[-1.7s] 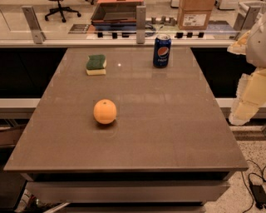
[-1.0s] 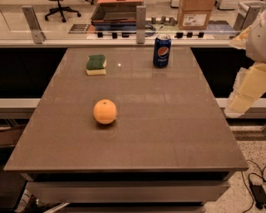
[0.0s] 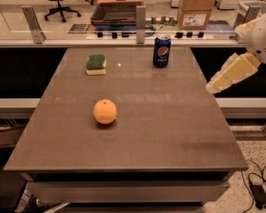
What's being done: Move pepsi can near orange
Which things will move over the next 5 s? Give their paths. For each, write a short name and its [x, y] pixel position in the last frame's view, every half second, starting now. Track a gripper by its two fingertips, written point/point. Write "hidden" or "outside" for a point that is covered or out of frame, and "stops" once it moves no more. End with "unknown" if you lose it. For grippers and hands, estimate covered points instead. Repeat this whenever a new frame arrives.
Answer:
robot gripper: [209, 89]/[236, 29] [202, 87]/[231, 35] [196, 86]/[227, 41] [191, 82]/[224, 43] [187, 75]/[219, 38] [181, 71]/[212, 35] [171, 66]/[201, 35] [166, 64]/[196, 35] [165, 62]/[195, 36] [163, 60]/[190, 37] [157, 55]/[180, 35]

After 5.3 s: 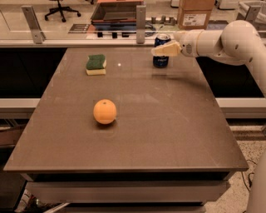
blue pepsi can: [162, 51] [160, 51] [158, 51] [158, 51] [159, 50] [161, 48] [166, 46] [163, 53] [159, 62] [156, 68] [153, 74]
robot gripper: [153, 52]/[174, 34] [155, 48]/[166, 38] [154, 48]/[164, 38] [154, 47]/[164, 37] [154, 46]/[165, 36] [157, 45]/[167, 34] [161, 42]/[171, 32] [159, 49]/[168, 38] [155, 59]/[164, 44] [152, 66]/[161, 49] [148, 74]/[158, 56]

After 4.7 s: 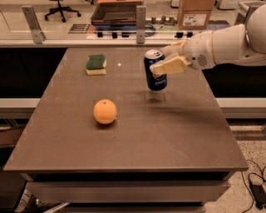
blue pepsi can: [155, 70] [152, 77] [148, 84] [145, 89] [143, 91] [142, 93] [140, 97] [139, 100] [140, 101] [141, 102] [142, 103]
robot gripper: [151, 69]/[160, 51] [147, 76]/[157, 58] [142, 83]/[154, 65] [139, 89]/[151, 71] [137, 91]/[150, 73] [134, 94]/[148, 75] [133, 97]/[146, 79] [132, 100]/[145, 82] [129, 104]/[148, 79] [126, 111]/[153, 74] [123, 117]/[159, 69]

